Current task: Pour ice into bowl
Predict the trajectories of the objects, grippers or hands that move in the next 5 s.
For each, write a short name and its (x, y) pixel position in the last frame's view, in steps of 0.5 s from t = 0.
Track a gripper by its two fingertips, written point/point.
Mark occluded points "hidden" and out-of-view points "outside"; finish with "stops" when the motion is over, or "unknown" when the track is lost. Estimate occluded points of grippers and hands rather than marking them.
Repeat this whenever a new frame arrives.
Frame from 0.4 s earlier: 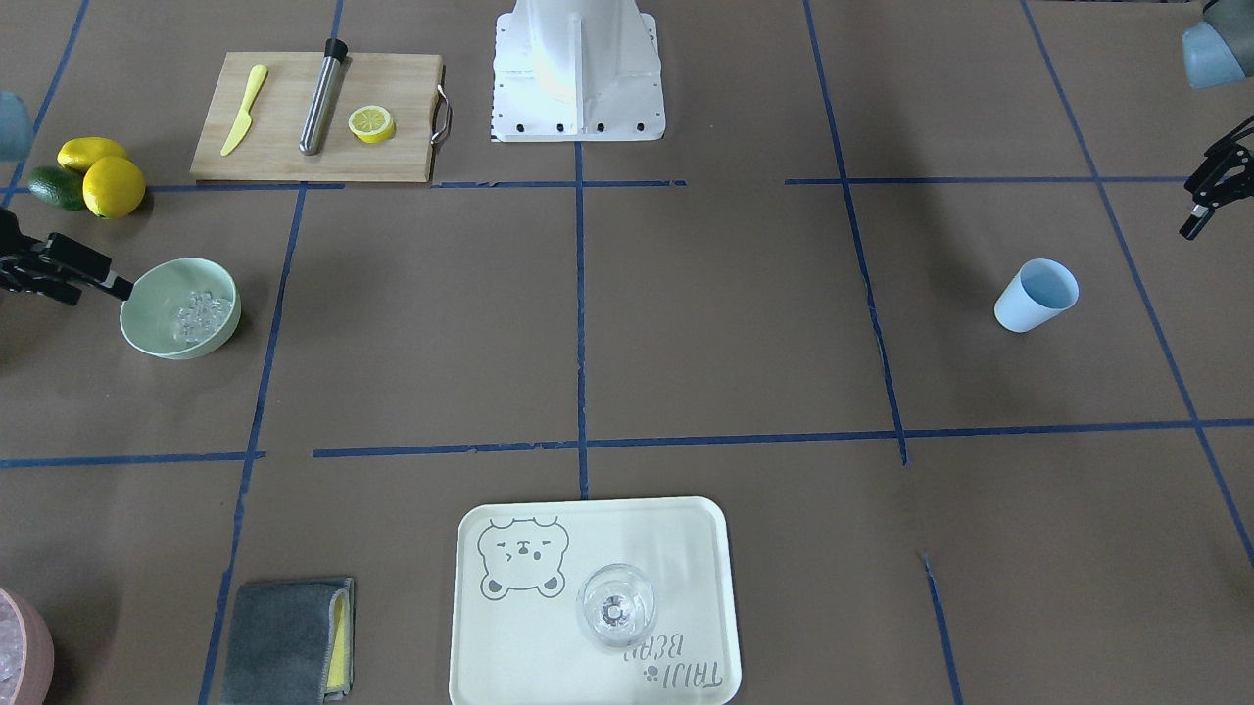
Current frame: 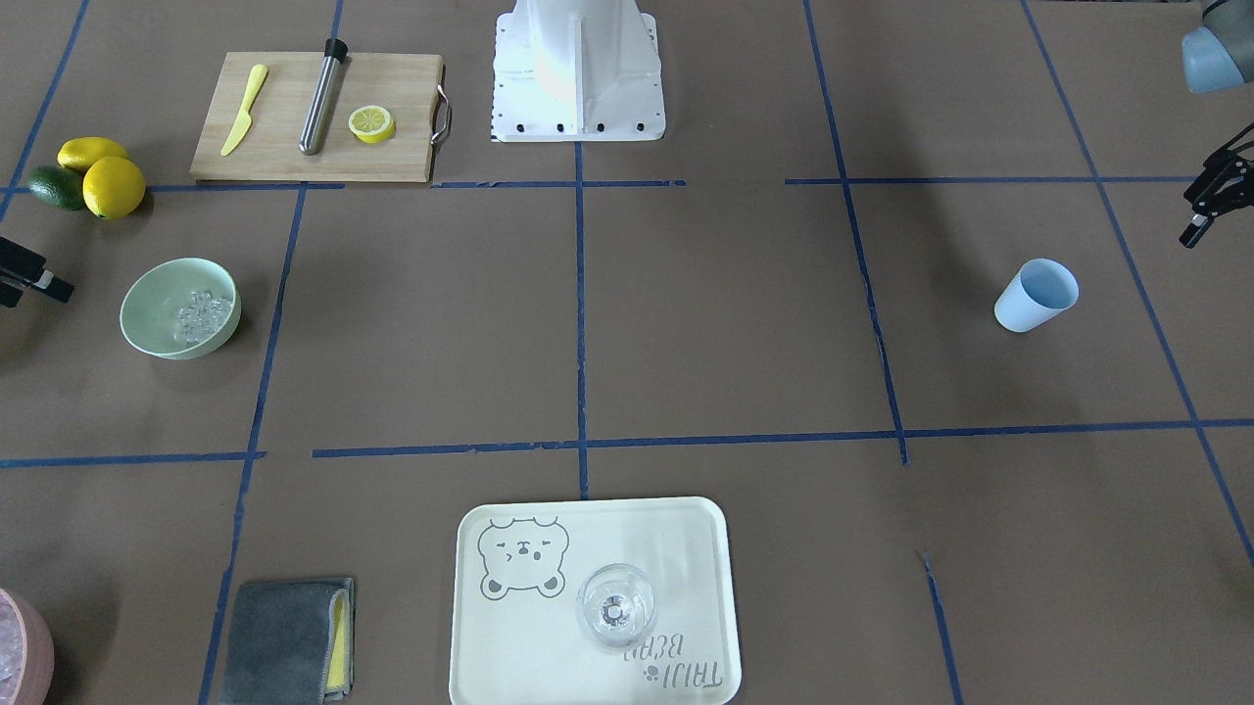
robot's left gripper: outside/(1187, 246) outside/(1227, 268) outside outside outside outside outside stops
robot's right gripper: (65, 297)/(16, 301) outside outside outside outside outside outside outside stops

